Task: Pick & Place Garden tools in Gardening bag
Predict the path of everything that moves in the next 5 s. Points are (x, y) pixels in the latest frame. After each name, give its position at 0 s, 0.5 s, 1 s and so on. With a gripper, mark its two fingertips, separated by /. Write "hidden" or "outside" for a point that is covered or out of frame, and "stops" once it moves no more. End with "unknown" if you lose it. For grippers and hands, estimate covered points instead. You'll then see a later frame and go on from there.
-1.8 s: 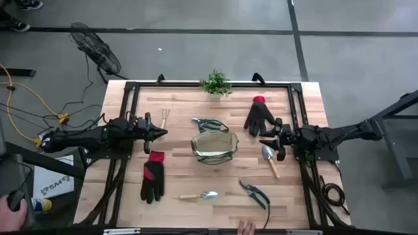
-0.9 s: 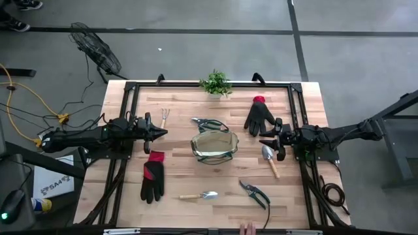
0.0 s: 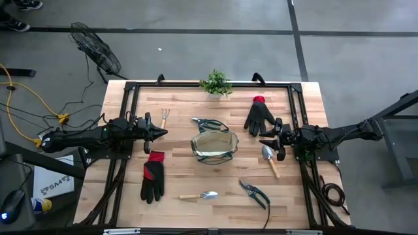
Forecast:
robot's right gripper: (259, 141)/(259, 136) (259, 140)/(259, 135) (260, 134)/(259, 131) (256, 134)/(256, 131) (253, 137)/(253, 135) (254, 145)/(253, 143) (254, 146)/(253, 145) (251, 155)/(253, 154) (255, 177)/(259, 176) (261, 192)/(266, 191) (260, 193)/(264, 192)

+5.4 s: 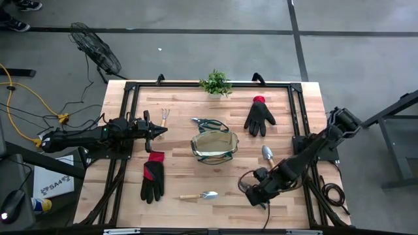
green pruning shears with strap: (255, 194) (255, 194) (255, 194) (255, 194) (255, 194) (255, 194) (255, 194) (255, 192) (253, 189) (248, 184) (240, 179)
robot's right gripper: (261, 201)/(264, 199) (263, 198)/(267, 196) (263, 196)/(267, 193) (261, 196)/(267, 192) (259, 199)/(265, 193) (261, 196)/(266, 191) (263, 194)/(265, 192) (262, 192)/(263, 190) (260, 189)/(261, 188) (257, 187)/(258, 185) (243, 181)/(244, 179)

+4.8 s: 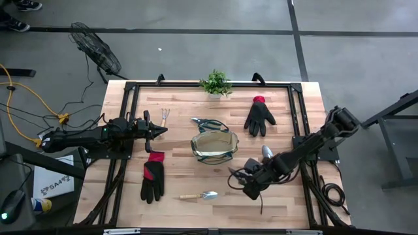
green pruning shears with strap: (245, 180) (231, 176) (218, 168) (212, 157) (214, 146) (215, 134) stops
robot's right gripper: (250, 183)/(251, 181) (235, 179)/(236, 177) (218, 169)/(218, 167) (206, 149)/(206, 147) (208, 135)/(209, 133) (214, 128)/(216, 126) (214, 131)/(215, 129) (216, 131)/(217, 129) (219, 137)/(219, 135) (221, 136)/(222, 134) (223, 134)/(223, 132)

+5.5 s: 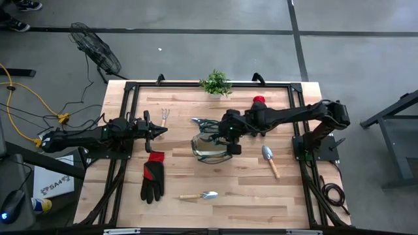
green pruning shears with strap: (215, 135) (216, 138) (216, 139) (217, 140) (217, 138) (218, 139) (219, 139) (220, 138) (222, 138) stops
green gardening bag: (214, 145) (215, 144) (215, 144) (216, 144) (216, 144) (216, 144) (217, 144) (219, 141) stops

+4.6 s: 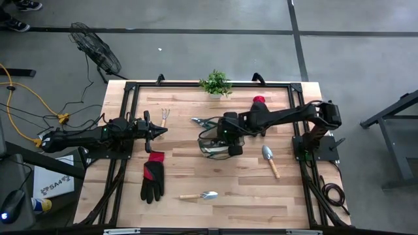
robot's right gripper: (224, 138)/(224, 137) (224, 139)/(224, 137) (224, 139)/(224, 136) (224, 139)/(224, 136) (224, 139)/(224, 136) (224, 138)/(225, 135) (224, 136)/(224, 133) (226, 131)/(227, 128) (243, 135)/(247, 131) (261, 148)/(268, 143) (269, 159)/(277, 154)

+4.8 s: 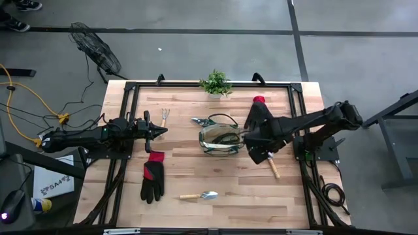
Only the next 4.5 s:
robot's right gripper: (267, 155)/(274, 150) (270, 162)/(278, 158) (271, 165)/(279, 162) (271, 168)/(279, 166) (268, 166)/(277, 165) (268, 164)/(277, 164) (270, 164)/(278, 164) (271, 164)/(276, 164) stops

